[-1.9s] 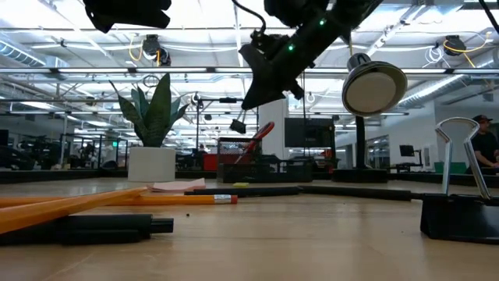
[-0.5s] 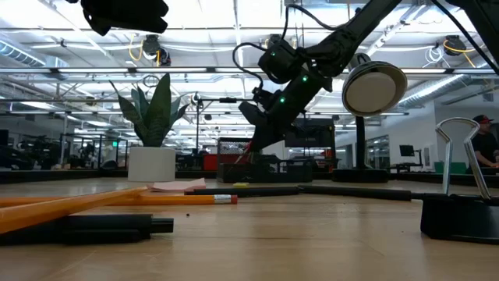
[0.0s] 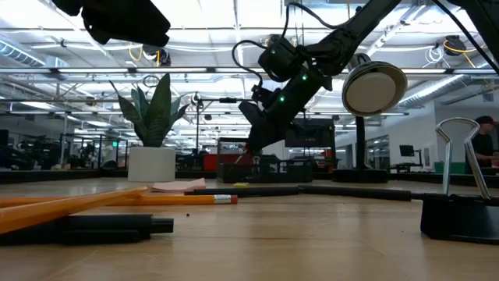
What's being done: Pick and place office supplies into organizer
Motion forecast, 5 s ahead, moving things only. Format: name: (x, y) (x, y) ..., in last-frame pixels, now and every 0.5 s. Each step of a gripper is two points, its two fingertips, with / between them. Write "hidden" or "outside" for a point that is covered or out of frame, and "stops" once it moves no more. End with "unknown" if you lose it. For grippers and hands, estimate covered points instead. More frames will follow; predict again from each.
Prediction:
black binder clip: (463, 199) (463, 199) (463, 199) (463, 199) (463, 199) (463, 199) (453, 194) (392, 166) (331, 137) (277, 110) (248, 85)
robot's right gripper: (248, 147)/(255, 148) (259, 126)/(264, 129) (361, 113)/(357, 120) outside/(494, 117) outside (471, 130)/(439, 151) (483, 162)/(442, 181) (449, 155)/(447, 156) (361, 150)/(360, 151) (268, 71)/(268, 72) (247, 71)/(247, 72)

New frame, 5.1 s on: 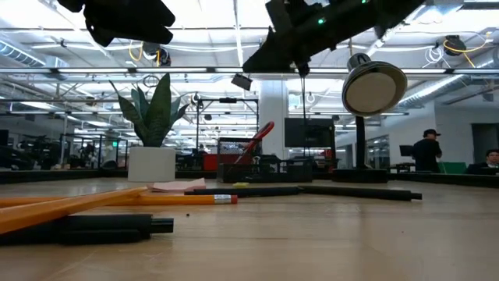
black binder clip: (242, 80) (242, 119) (245, 141) (249, 160) (251, 171) stops
robot's left gripper: (174, 39)/(174, 21) (174, 39)/(174, 21) (175, 38)/(174, 20) (174, 38)/(172, 20) (173, 40)/(172, 22) (151, 54)/(135, 34) (165, 67)/(173, 37) (150, 108)/(176, 74) (97, 99)/(136, 67) (126, 112)/(169, 89) (104, 132)/(149, 112)
robot's right gripper: (244, 69)/(244, 69) (244, 113)/(245, 113) (238, 134)/(238, 134) (238, 142)/(242, 143) (229, 118)/(237, 124) (266, 61)/(264, 74) (332, 31)/(318, 57) outside/(328, 18) outside/(388, 14) outside outside

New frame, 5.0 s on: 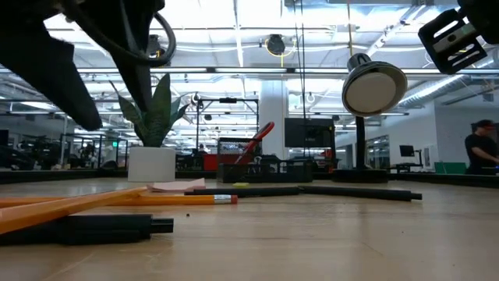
orange pencil: (62, 207) (62, 207) (62, 207) (62, 207) (71, 203) (85, 198) (129, 152) (222, 44) (272, 21) (281, 19) (284, 18)
black pen with white lettering: (82, 229) (82, 229) (82, 229) (82, 229) (82, 229) (83, 227) (84, 222) stops
robot's left gripper: (104, 132)/(149, 112) (102, 169)/(151, 150) (86, 200)/(136, 185) (88, 203)/(138, 189) (102, 217)/(133, 210) (134, 208)/(140, 207) (175, 156)/(178, 155) (252, 43)/(254, 41) (278, 32)/(282, 28) (287, 28)/(292, 22) (291, 27)/(297, 20)
robot's right gripper: outside outside outside outside outside outside outside outside outside outside (247, 4)/outside

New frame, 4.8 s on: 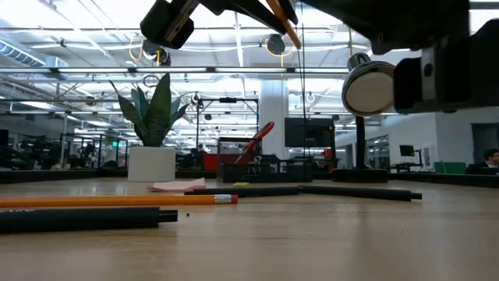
orange pencil: (284, 19) (285, 17) (295, 16) (296, 18) (284, 25) (279, 33) (279, 41) (280, 48) (266, 53) (248, 61) (230, 87)
robot's left gripper: (289, 29)/(293, 24) (291, 28)/(294, 24) (298, 19)/(301, 15) (297, 23)/(303, 15) (291, 24)/(298, 15) (247, 46)/(277, 11) outside outside outside (163, 5)/outside (172, 16)/outside
robot's right gripper: outside (244, 2)/outside outside outside outside outside outside outside outside (244, 24)/(244, 25) (224, 55)/(225, 55)

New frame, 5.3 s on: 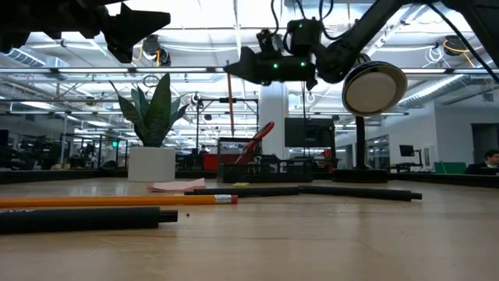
orange pencil: (231, 103) (232, 130) (227, 145) stops
robot's left gripper: (172, 17)/outside (172, 16)/outside (172, 17)/outside (172, 19)/outside (172, 19)/outside (173, 21)/outside (184, 35)/(179, 4) (185, 36)/(181, 5) stops
robot's right gripper: (226, 70)/(227, 71) (226, 83)/(228, 84) (220, 69)/(222, 71) (241, 43)/(236, 48) (296, 107)/(288, 111) outside outside (387, 122)/(386, 123) (381, 178)/(381, 177) (383, 190)/(384, 189) (382, 208)/(383, 207)

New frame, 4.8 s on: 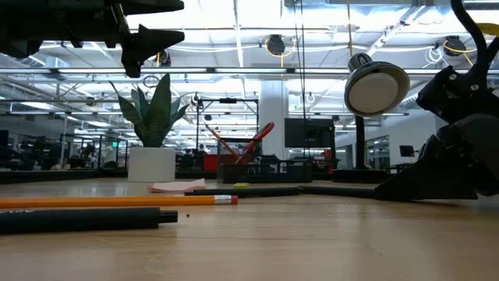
black pen: (359, 193) (347, 191) (350, 192) (343, 163) (329, 141) (313, 118) (285, 78) (274, 67) (273, 64) (274, 63) (276, 60)
robot's left gripper: (187, 34)/(183, 4) (187, 34)/(183, 4) (187, 34)/(183, 5) (187, 38)/(185, 6) (185, 59)/(183, 23) (168, 72)/(171, 28) (175, 73)/(183, 24) (195, 91)/(209, 40) (233, 90)/(248, 31) (237, 88)/(250, 35) (245, 61)/(248, 48)
robot's right gripper: (382, 207)/(384, 205) (386, 214)/(386, 213) (384, 206)/(384, 205) (376, 163)/(375, 163) (356, 123)/(354, 123) (346, 112)/(343, 113) (316, 75)/(313, 76) (302, 66)/(299, 67) (306, 63)/(302, 64) (314, 66)/(310, 67) (313, 61)/(309, 62)

